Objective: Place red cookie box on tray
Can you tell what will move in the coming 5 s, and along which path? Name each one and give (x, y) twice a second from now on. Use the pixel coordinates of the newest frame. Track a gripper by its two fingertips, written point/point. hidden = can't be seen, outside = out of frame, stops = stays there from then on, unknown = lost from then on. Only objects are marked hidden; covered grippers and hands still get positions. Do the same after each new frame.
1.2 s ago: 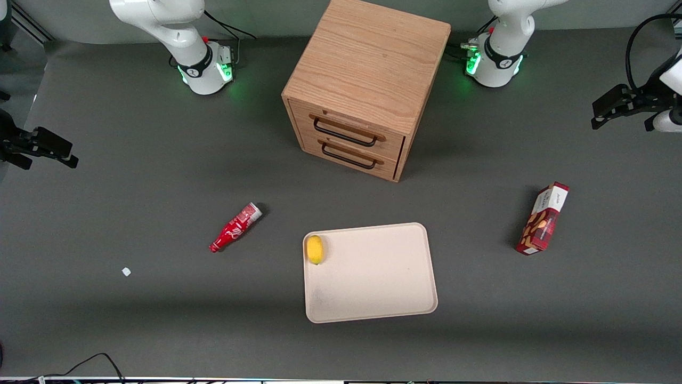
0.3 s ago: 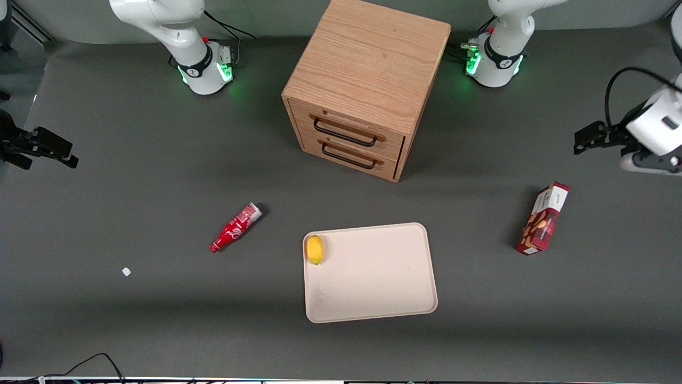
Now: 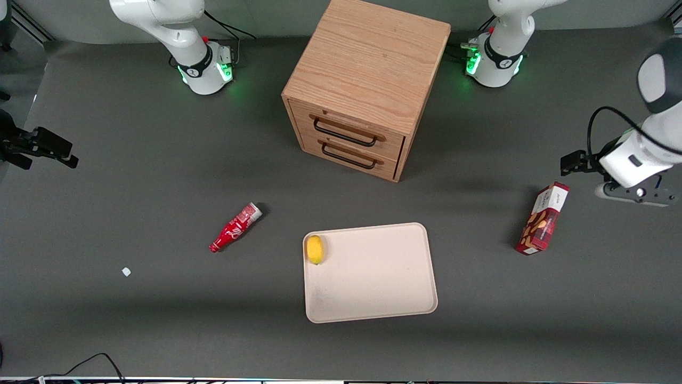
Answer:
red cookie box: (543, 219) (543, 219) (543, 219) (543, 219) (541, 219) (548, 217) (570, 214) (548, 222) (477, 250) (449, 257) (431, 261)
gripper: (564, 172)/(603, 177) (544, 200)/(579, 207) (538, 213)/(570, 221) (530, 216)/(560, 224) (534, 220)/(545, 223) (538, 220)/(545, 222) (568, 218)/(575, 219) (548, 223)/(556, 224) (473, 254)/(480, 254) (427, 266)/(433, 265) (421, 264)/(428, 264)

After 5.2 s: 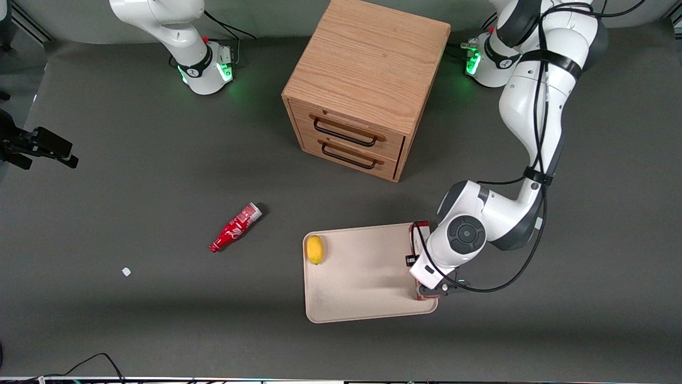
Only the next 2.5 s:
gripper: (421, 265)/(427, 264) (419, 266)/(426, 265) (412, 271)/(441, 269) (460, 258)/(495, 252) (540, 197)/(580, 190) (577, 151)/(622, 145)

